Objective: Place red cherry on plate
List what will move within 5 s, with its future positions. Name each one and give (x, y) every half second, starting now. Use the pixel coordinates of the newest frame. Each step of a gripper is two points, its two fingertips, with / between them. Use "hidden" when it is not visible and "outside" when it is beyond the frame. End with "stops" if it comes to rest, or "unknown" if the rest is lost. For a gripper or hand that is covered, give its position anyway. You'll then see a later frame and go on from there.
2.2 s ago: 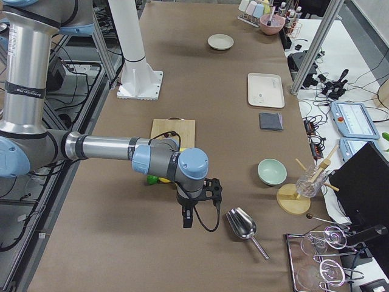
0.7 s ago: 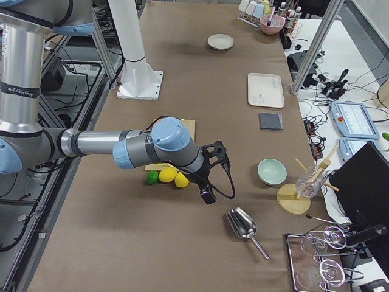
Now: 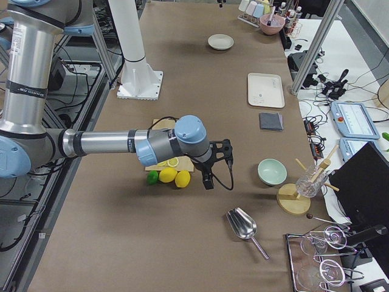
cream round plate: (221, 42) (221, 42) (221, 42) (219, 48) (215, 59) (211, 71) (208, 81) (207, 86) stops
robot's left gripper: (225, 3)/(222, 8) (223, 23)/(221, 26) (221, 34)/(220, 36) (219, 39)/(219, 39) (221, 40)/(221, 40) (216, 59)/(216, 59) (207, 76)/(207, 76) (209, 70)/(209, 72) (222, 39)/(221, 42) (234, 2)/(231, 7) outside
robot's right gripper: (209, 165)/(211, 186) (209, 153)/(210, 172) (208, 153)/(210, 171) (209, 153)/(210, 171) (208, 153)/(209, 172) (207, 154)/(208, 172) (207, 154)/(208, 172) (207, 147)/(206, 165) (199, 127)/(195, 142) (185, 122)/(181, 136) (171, 126)/(169, 139)

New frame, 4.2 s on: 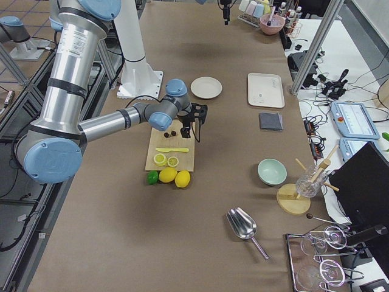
pair of dark red cherries: (170, 134) (170, 134) (170, 134) (170, 134) (177, 123) (184, 110) (191, 98) (200, 89) (206, 84) stops
robot's left gripper: (228, 22)/(227, 26) outside outside outside outside outside outside outside outside/(226, 0) outside outside
robot's right gripper: (193, 123)/(189, 138) (178, 123)/(175, 137) (168, 129)/(168, 140) (167, 133)/(167, 141) (167, 135)/(167, 139) (178, 123)/(178, 126) (188, 99)/(187, 102) (202, 83)/(200, 86) (210, 75)/(205, 83) (212, 83)/(210, 94) (219, 115)/(222, 128)

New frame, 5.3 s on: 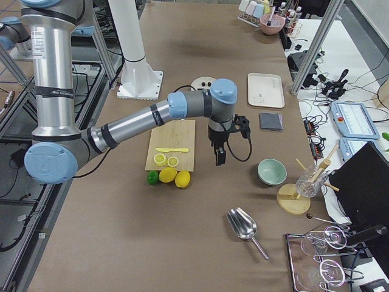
robot's right gripper: (213, 148)/(218, 166) (192, 189)/(196, 211) (186, 199)/(188, 223) (184, 204)/(185, 228) (185, 200)/(187, 225) stops

